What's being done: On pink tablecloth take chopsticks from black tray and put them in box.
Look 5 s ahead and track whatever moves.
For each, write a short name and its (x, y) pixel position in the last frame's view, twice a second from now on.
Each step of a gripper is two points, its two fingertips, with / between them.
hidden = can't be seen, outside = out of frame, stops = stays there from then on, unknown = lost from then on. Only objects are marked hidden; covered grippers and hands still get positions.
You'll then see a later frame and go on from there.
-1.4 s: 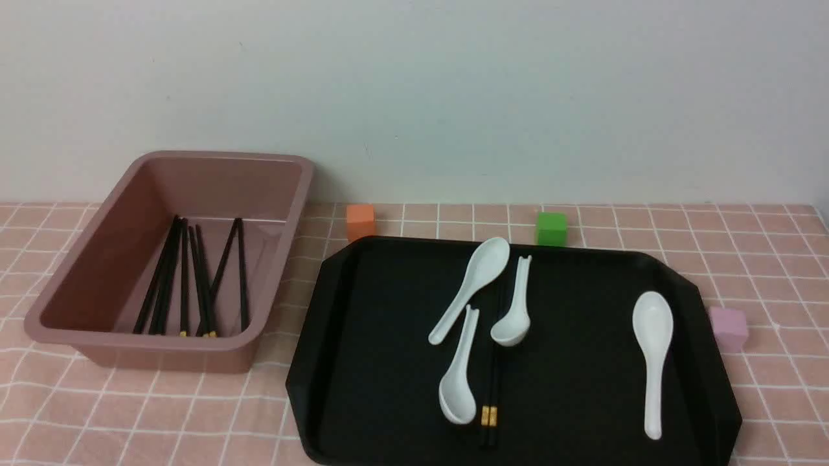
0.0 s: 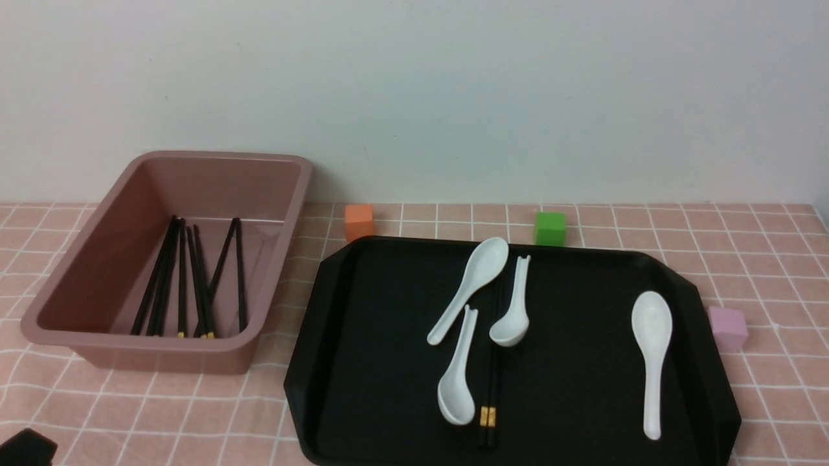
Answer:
pair of black chopsticks with gold bands: (494, 357) hidden hidden hidden hidden (493, 357) (493, 353) (464, 326) (294, 234) (194, 208) (229, 282)
white spoon with notched handle: (514, 308) hidden hidden hidden hidden hidden hidden (617, 309) stops
robot's left gripper: (36, 465)/(41, 448) (149, 400)/(149, 400) (400, 435)/(400, 435) (500, 406)/(526, 414) (469, 377)/(500, 386) (476, 384)/(507, 394) (481, 387)/(496, 392) (488, 363)/(502, 367) (275, 268)/(289, 269) (178, 241)/(196, 241) (126, 182)/(186, 177)

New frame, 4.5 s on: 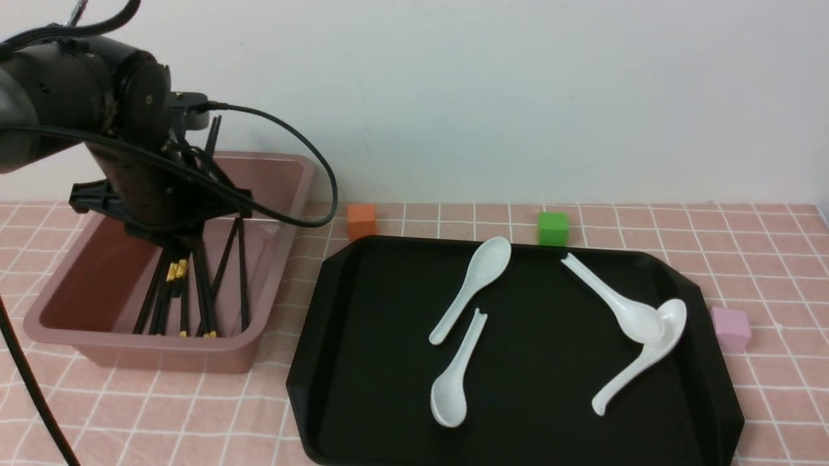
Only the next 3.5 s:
pair of black chopsticks with gold bands: (194, 208) (229, 282) stops
robot's left gripper: (178, 241)/(196, 241) (126, 182)/(186, 177) (24, 316)/(24, 316) (15, 457)/(15, 457) outside outside stops

